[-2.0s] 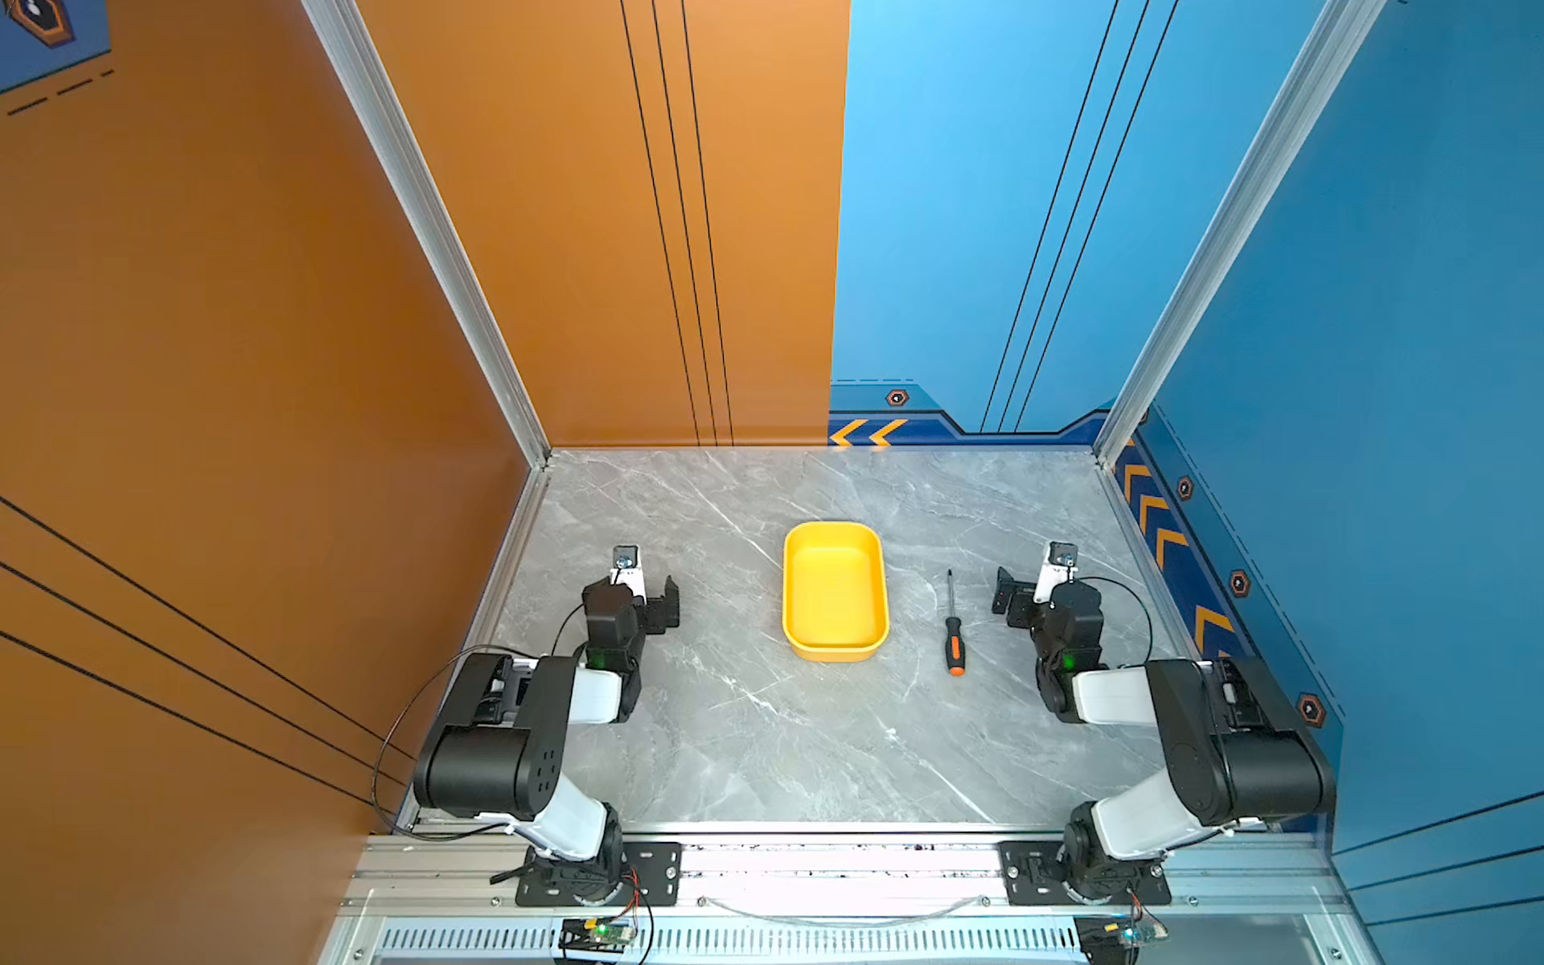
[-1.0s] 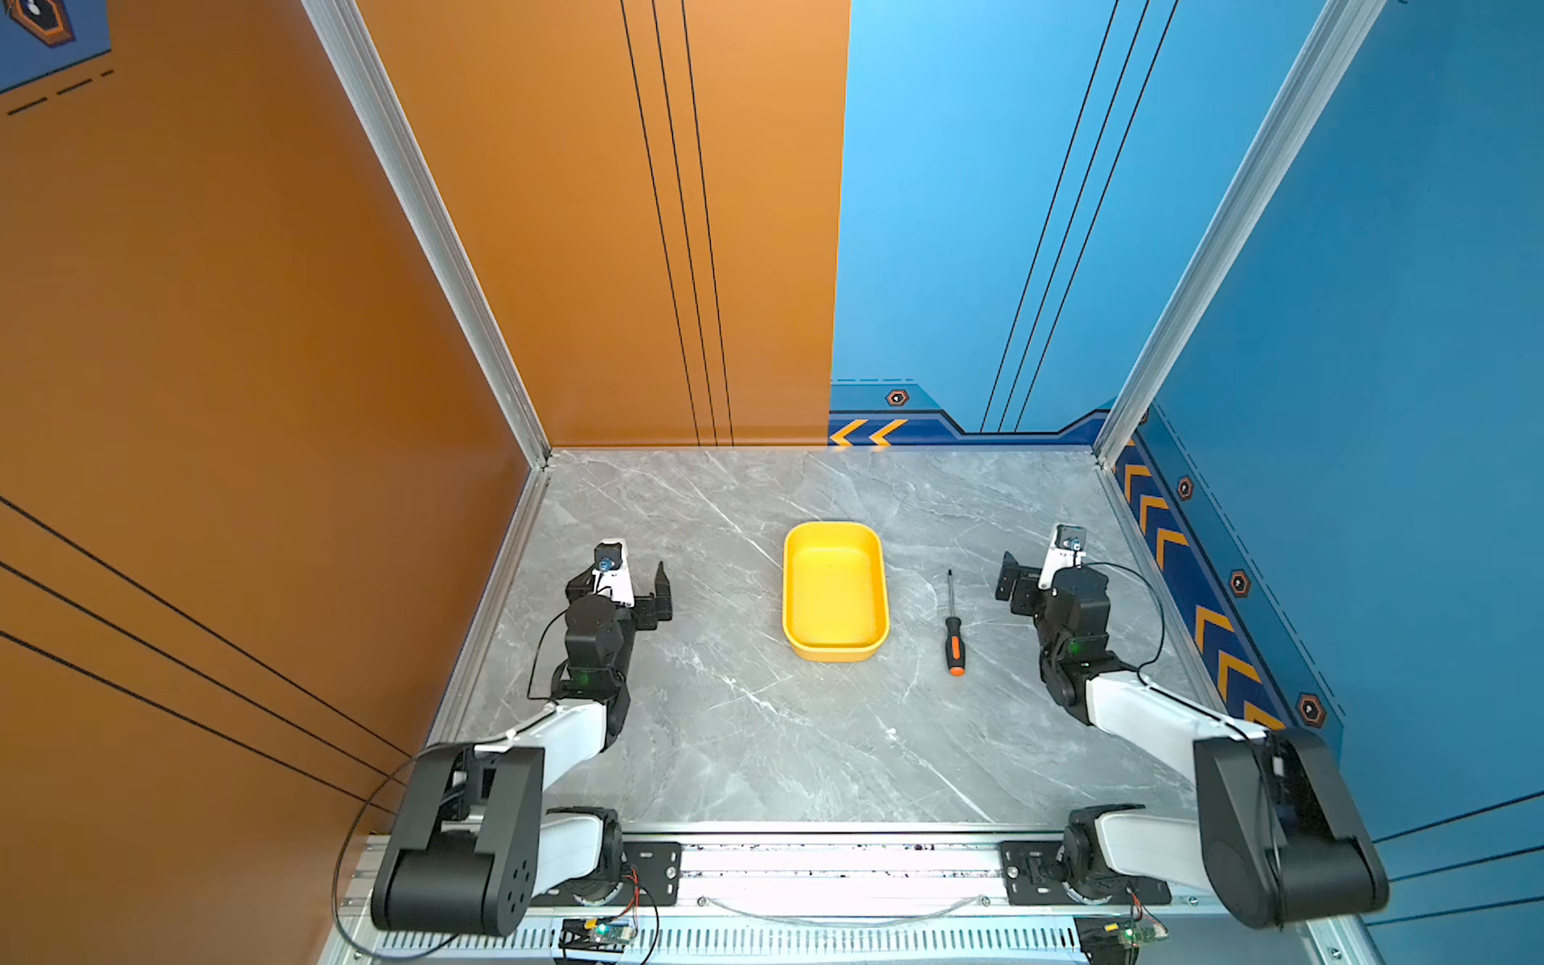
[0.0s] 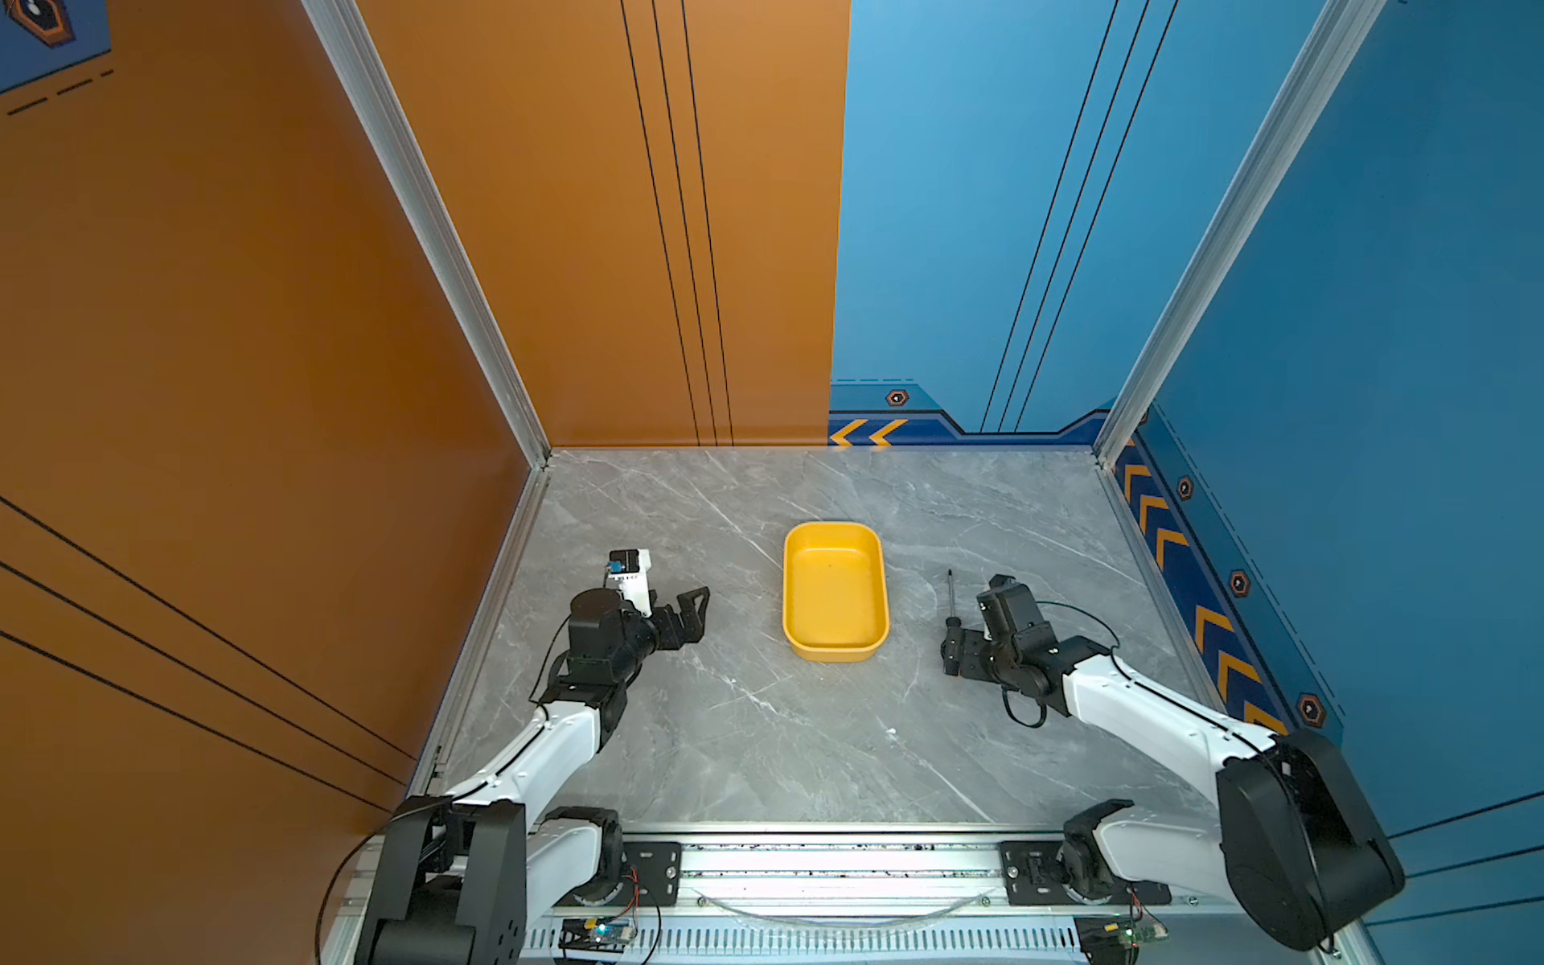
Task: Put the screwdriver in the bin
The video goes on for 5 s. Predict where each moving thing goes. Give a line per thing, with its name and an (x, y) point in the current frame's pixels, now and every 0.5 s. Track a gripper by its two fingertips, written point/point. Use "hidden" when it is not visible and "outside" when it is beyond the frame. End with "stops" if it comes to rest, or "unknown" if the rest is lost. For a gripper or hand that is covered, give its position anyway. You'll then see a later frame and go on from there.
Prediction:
black and orange screwdriver: (953, 627) (953, 627) (950, 627) (950, 627) (948, 603) (898, 550) hidden hidden hidden hidden hidden
right gripper: (946, 627)/(999, 632) (936, 635)/(979, 637) (931, 637)/(967, 637) (936, 637)/(963, 637) (938, 615)/(960, 615) (888, 567)/(912, 567) (856, 579)/(880, 579) (830, 599)/(854, 599) (827, 611)/(849, 611) stops

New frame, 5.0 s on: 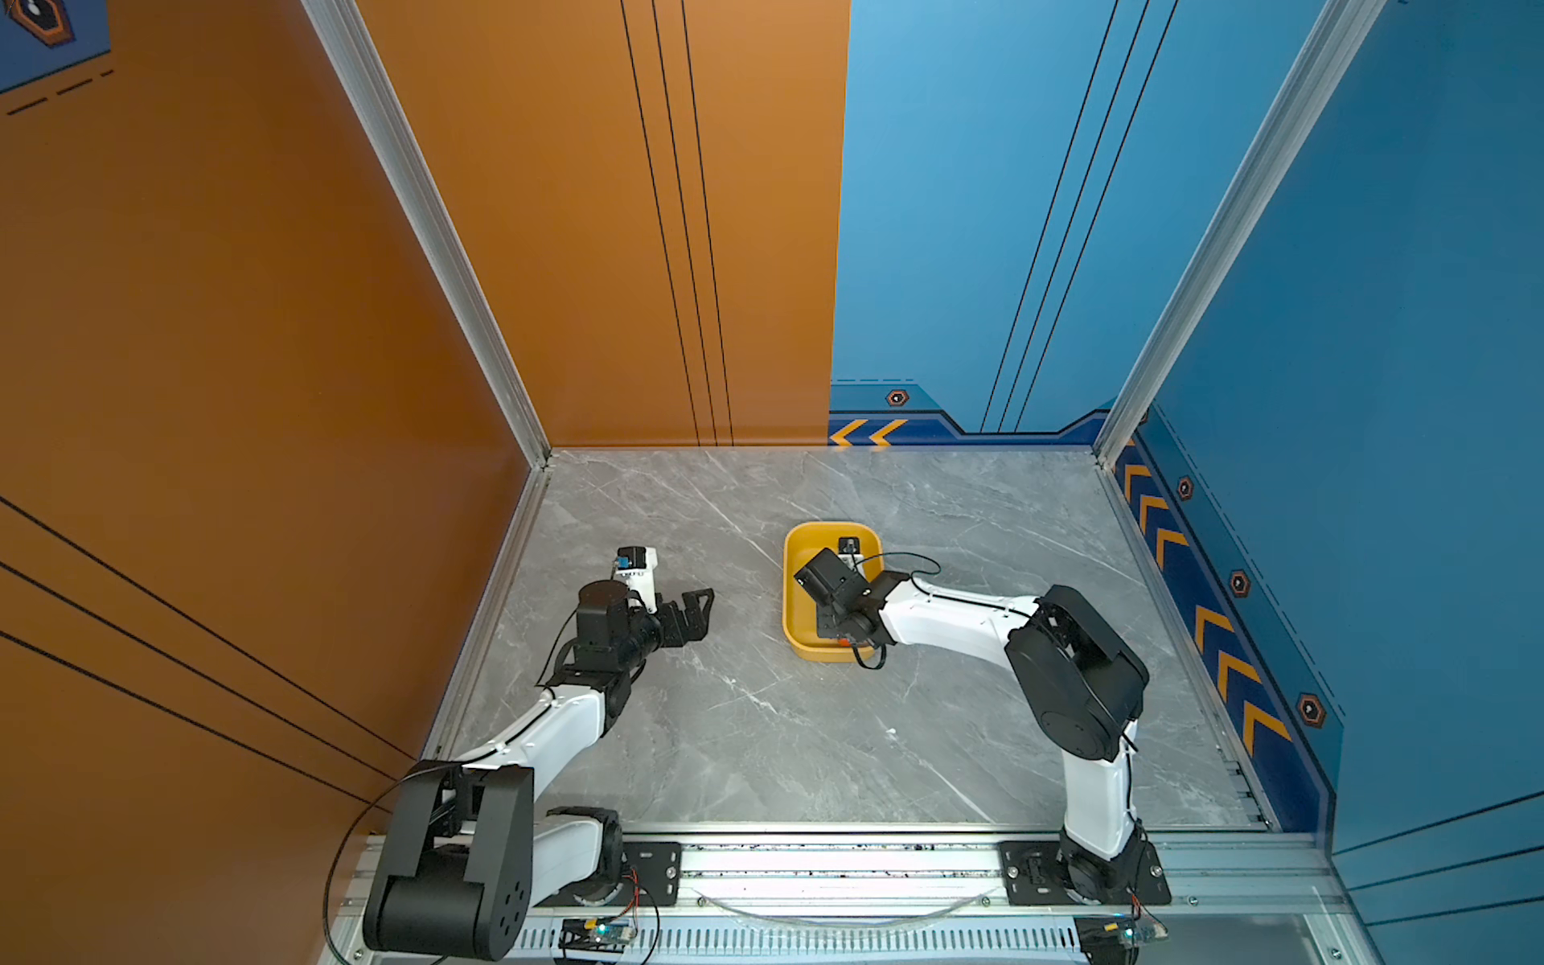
left gripper: (712, 591)/(659, 593) (712, 591)/(659, 593) (713, 591)/(659, 593) (714, 591)/(659, 593) (714, 590)/(658, 592) (704, 582)/(644, 585) (682, 574)/(610, 579) (680, 581)/(607, 584) (680, 579)/(604, 584) stops
right gripper: (823, 615)/(852, 615) (821, 615)/(853, 615) (819, 614)/(856, 614) (841, 601)/(882, 601) (885, 593)/(931, 592) (960, 612)/(1020, 613) (1006, 594)/(1078, 604) (1005, 587)/(1077, 599) (1000, 582)/(1072, 594) (1003, 570)/(1077, 582) (1002, 567)/(1076, 579)

